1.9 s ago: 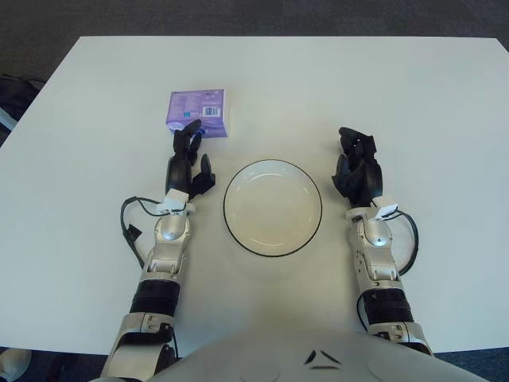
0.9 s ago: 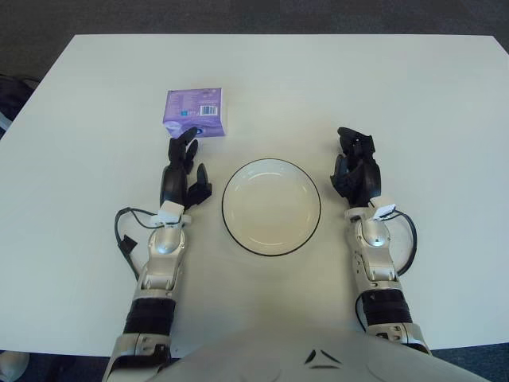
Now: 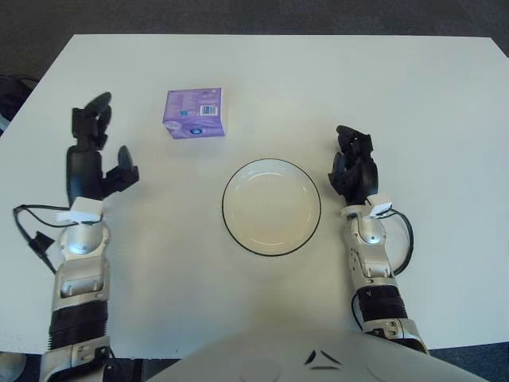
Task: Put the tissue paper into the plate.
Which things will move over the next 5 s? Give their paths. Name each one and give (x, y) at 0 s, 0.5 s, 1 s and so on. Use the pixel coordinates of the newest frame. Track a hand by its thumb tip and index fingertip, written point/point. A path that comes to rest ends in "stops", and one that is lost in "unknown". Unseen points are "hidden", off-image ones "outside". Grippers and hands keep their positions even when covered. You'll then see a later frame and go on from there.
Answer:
left robot hand: (123, 146)/(109, 93) (114, 142)/(95, 81) (151, 119)/(123, 55) (156, 108)/(140, 32) (175, 99)/(166, 21) (182, 104)/(182, 37) (190, 114)/(197, 60) (196, 125)/(208, 82) (200, 126)/(212, 87) stops
right robot hand: (338, 153)/(338, 127) (336, 150)/(335, 124) (332, 146)/(331, 121) (333, 146)/(333, 120) (332, 144)/(332, 119) (332, 143)/(332, 118) stops

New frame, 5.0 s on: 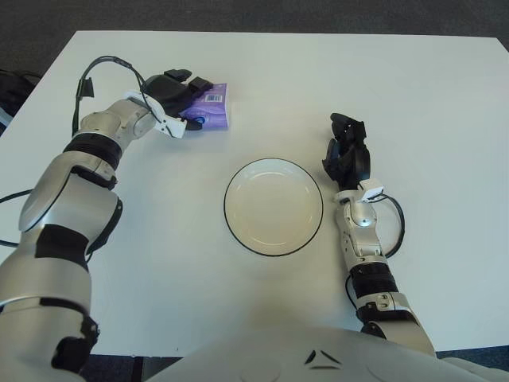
purple tissue pack: (199, 107) (199, 107) (201, 106) (204, 106) (205, 105) (206, 105) (205, 107) (202, 110) (200, 110) (199, 105) (203, 83)
left robot hand: (201, 126)/(212, 86) (202, 126)/(212, 86) (205, 126)/(216, 85) (207, 126)/(218, 86) (208, 127)/(217, 87) (209, 127)/(217, 88) (210, 127)/(217, 88) (206, 129)/(216, 90) (205, 129)/(214, 90) (206, 126)/(210, 84) (211, 106)/(209, 58)

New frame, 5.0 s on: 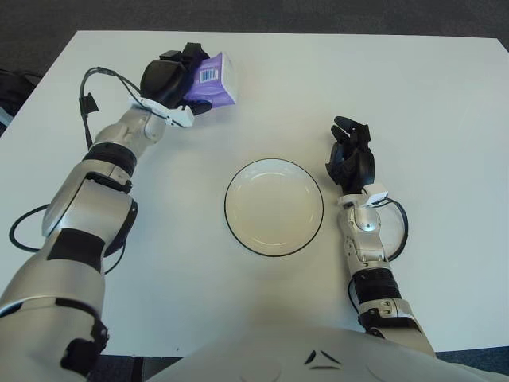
purple tissue pack: (203, 83) (223, 92) (244, 102) (265, 111) (281, 142) (287, 160) (287, 166) (284, 169) (268, 172) (257, 186) (256, 201)
left robot hand: (211, 106)/(209, 58) (224, 116)/(232, 68) (236, 127)/(256, 79) (249, 138)/(279, 89) (259, 165)/(298, 120) (263, 182)/(306, 140) (263, 188)/(308, 149) (260, 190)/(304, 152) (246, 189)/(289, 155) (233, 199)/(282, 168) (230, 204)/(283, 175)

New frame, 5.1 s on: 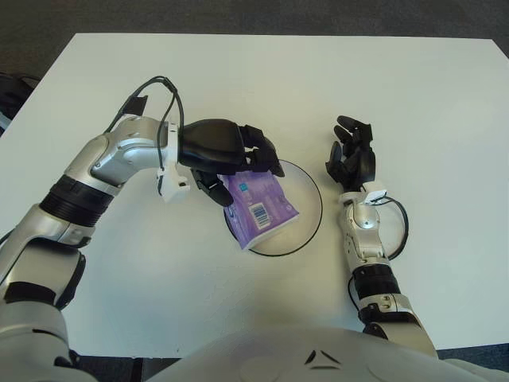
left robot hand: (231, 204)/(283, 176) (230, 197)/(281, 169) (231, 193)/(282, 163) (235, 172)/(282, 129) (235, 149)/(274, 95) (220, 118)/(237, 60) (209, 109)/(213, 53) (207, 119)/(204, 69) (207, 132)/(198, 89) (204, 142)/(195, 106) (198, 139)/(188, 102)

